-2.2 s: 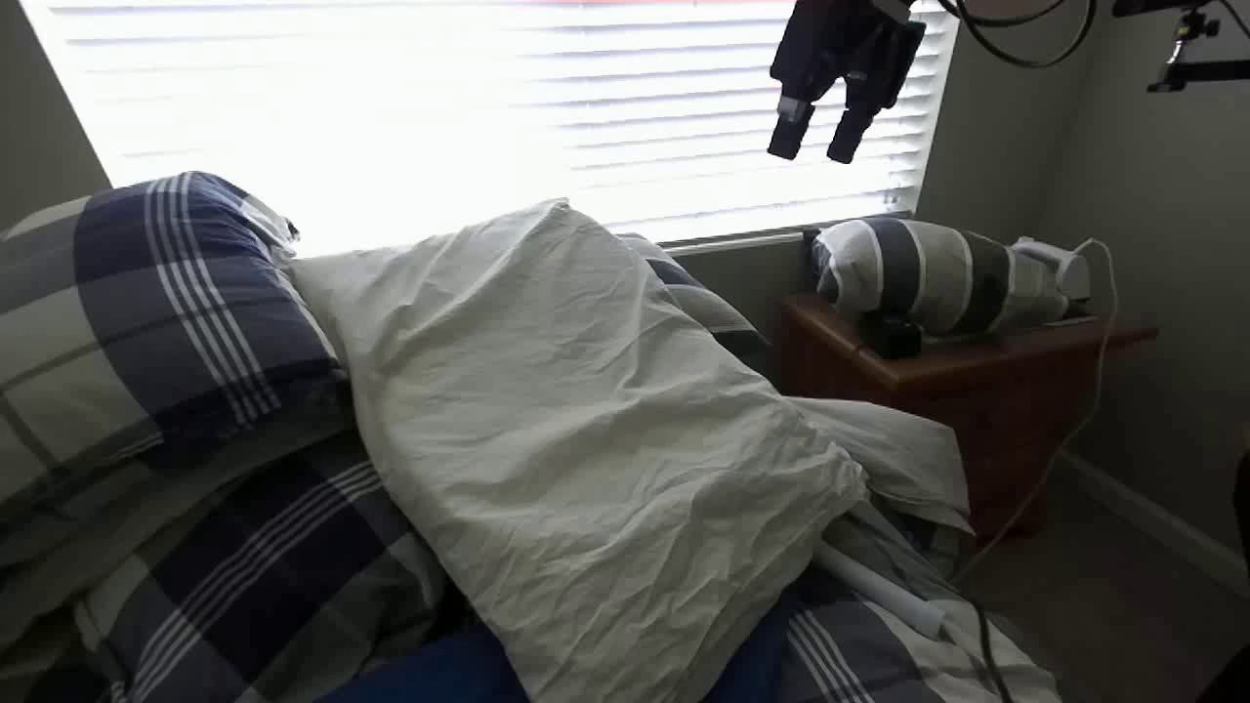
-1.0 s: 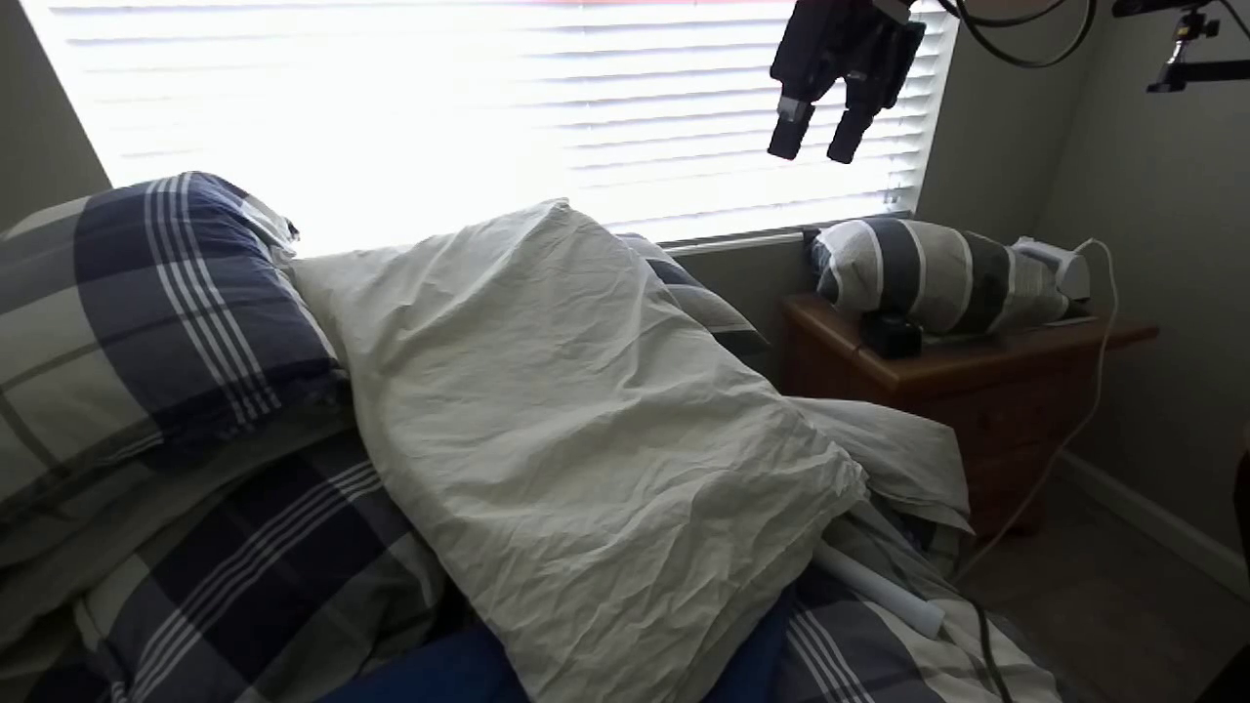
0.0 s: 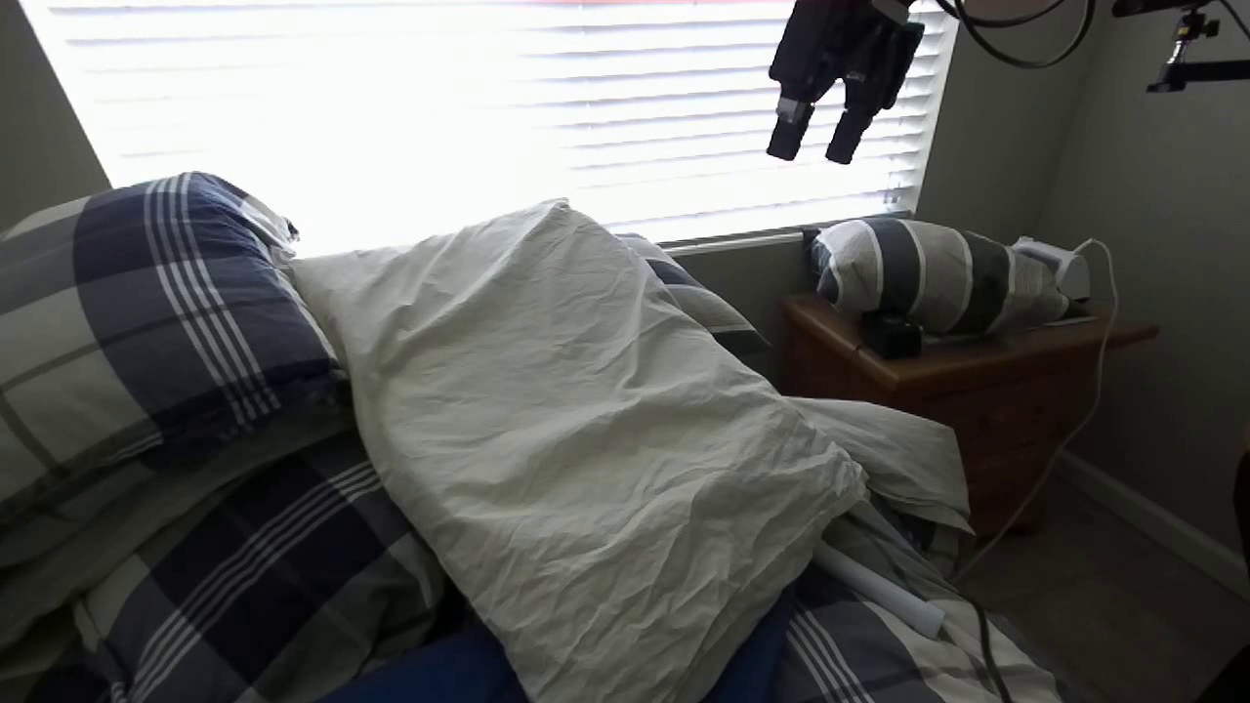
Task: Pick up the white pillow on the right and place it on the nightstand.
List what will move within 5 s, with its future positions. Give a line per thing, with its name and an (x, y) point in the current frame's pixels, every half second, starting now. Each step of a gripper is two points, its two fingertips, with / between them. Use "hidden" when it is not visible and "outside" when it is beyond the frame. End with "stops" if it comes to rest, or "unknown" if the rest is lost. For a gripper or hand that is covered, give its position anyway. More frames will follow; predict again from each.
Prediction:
gripper: (835, 161)/(781, 159) (745, 197)/(682, 186) (686, 252)/(627, 264) (708, 258)/(658, 273) (712, 294)/(671, 306) (706, 303)/(666, 313) (700, 304)/(661, 315) (672, 306)/(642, 310) (647, 324)/(628, 325) (633, 348)/(621, 334) (632, 342)/(623, 315)

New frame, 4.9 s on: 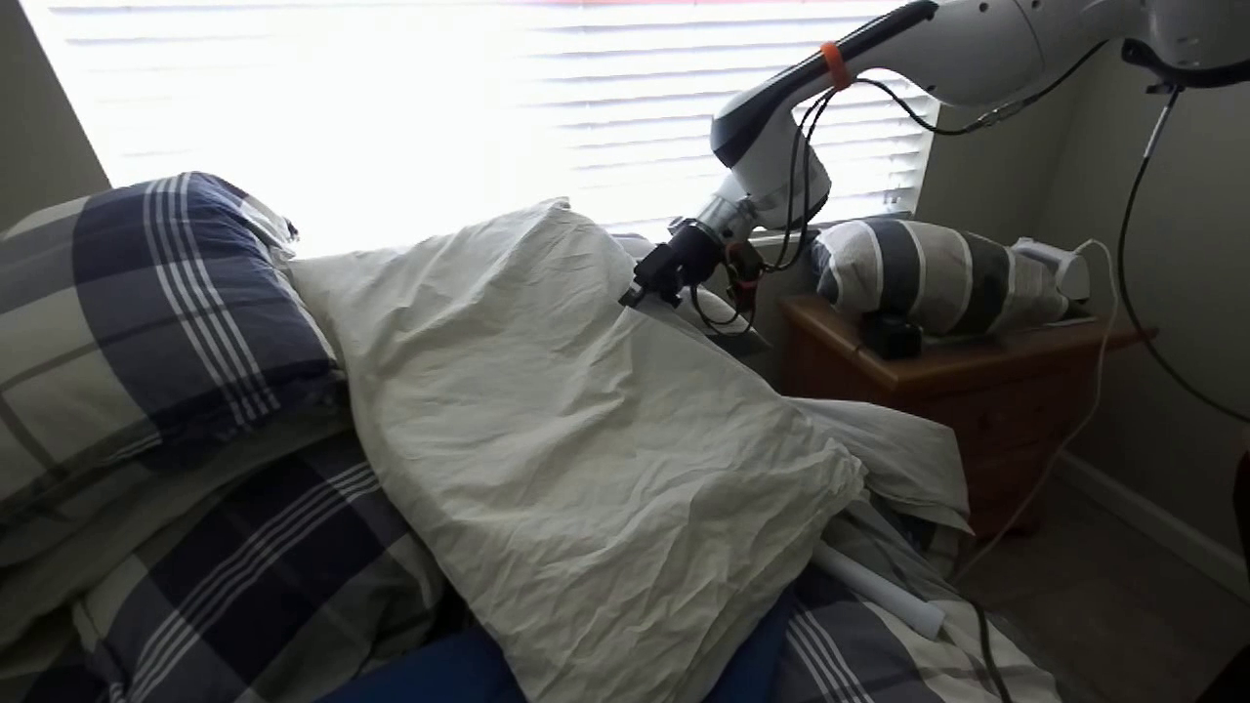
white pillow: (574, 437) (574, 437) (573, 434) (585, 401) (624, 314) (663, 227) (724, 246) (728, 258) (753, 223) (786, 177) (809, 141)
gripper: (632, 343)/(622, 318) (635, 339)/(627, 303) (623, 340)/(613, 321) (613, 304)/(607, 295) (603, 202)/(595, 190) (626, 86)/(619, 72) (681, 91)/(674, 77) (684, 103)/(677, 89) (715, 89)/(708, 77) (772, 61)/(765, 50) (822, 49)/(816, 39)

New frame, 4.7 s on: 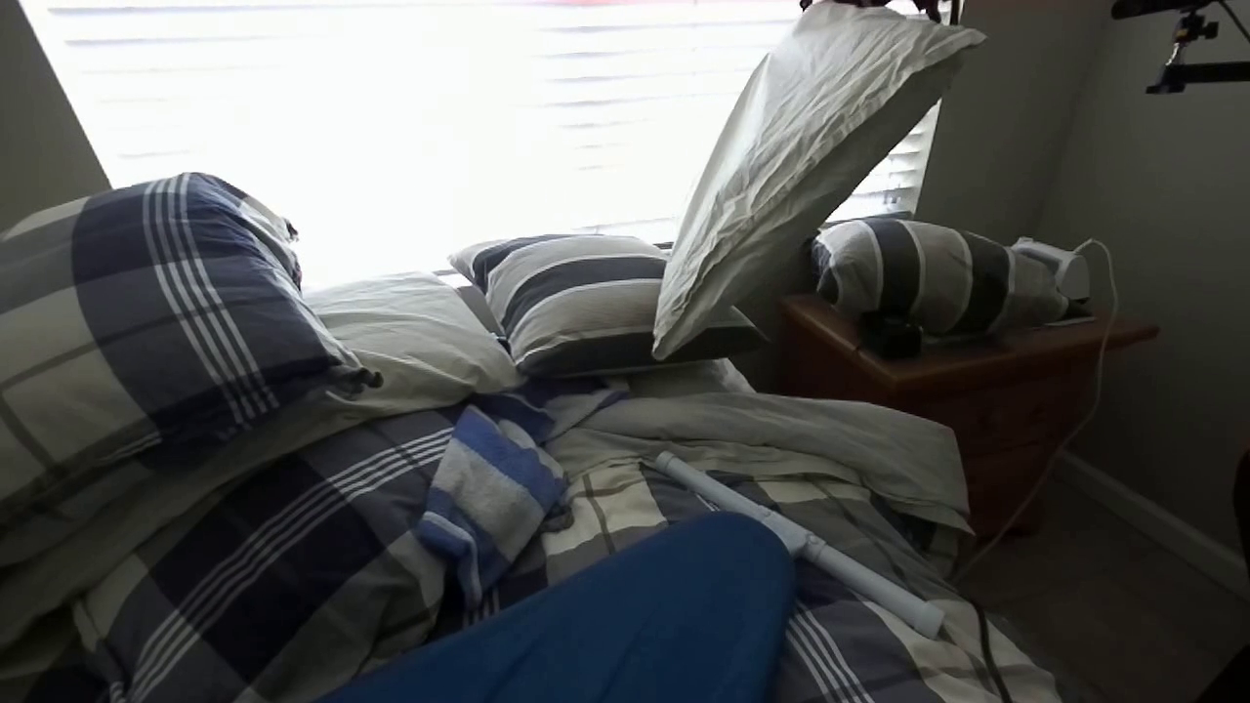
white pillow: (793, 156) (823, 128) (867, 109) (874, 115) (880, 120) (890, 124) (906, 128) (923, 133) (945, 139) (956, 157) (956, 168)
gripper: (794, 56)/(787, 45) (850, 42)/(845, 31) (900, 29)/(896, 18) (896, 40)/(892, 29) (899, 77)/(897, 67) (912, 54)/(913, 45) (922, 45)/(926, 35) (930, 73)/(934, 63) (960, 81)/(964, 71) (967, 107)/(969, 98) (968, 124)/(966, 116)

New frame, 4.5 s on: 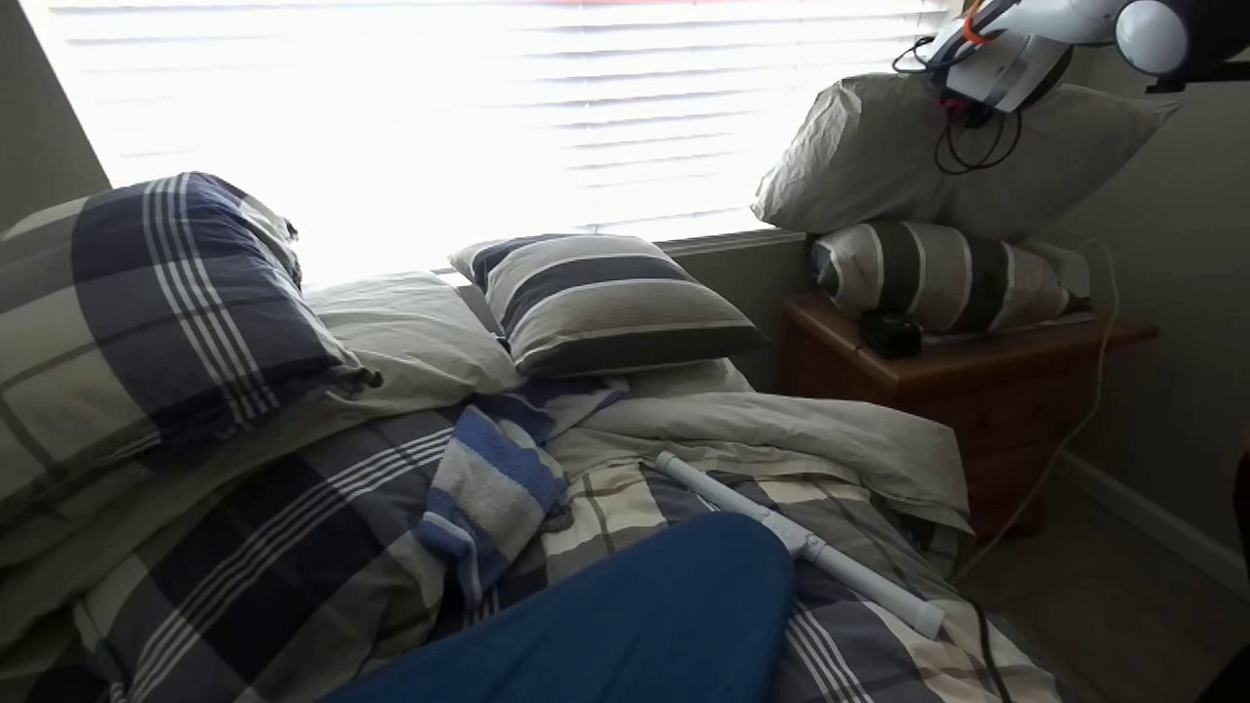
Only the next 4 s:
white pillow: (957, 158) (956, 169) (956, 179) (955, 190) (955, 203) (955, 215) stops
gripper: (967, 109)/(969, 100) (967, 126)/(965, 118) (977, 150)/(966, 138) (989, 145)/(956, 125) (1047, 127)/(997, 121) (1060, 128)/(1003, 134) (1056, 128)/(999, 135) (1053, 114)/(987, 133) (1108, 82)/(1038, 112)

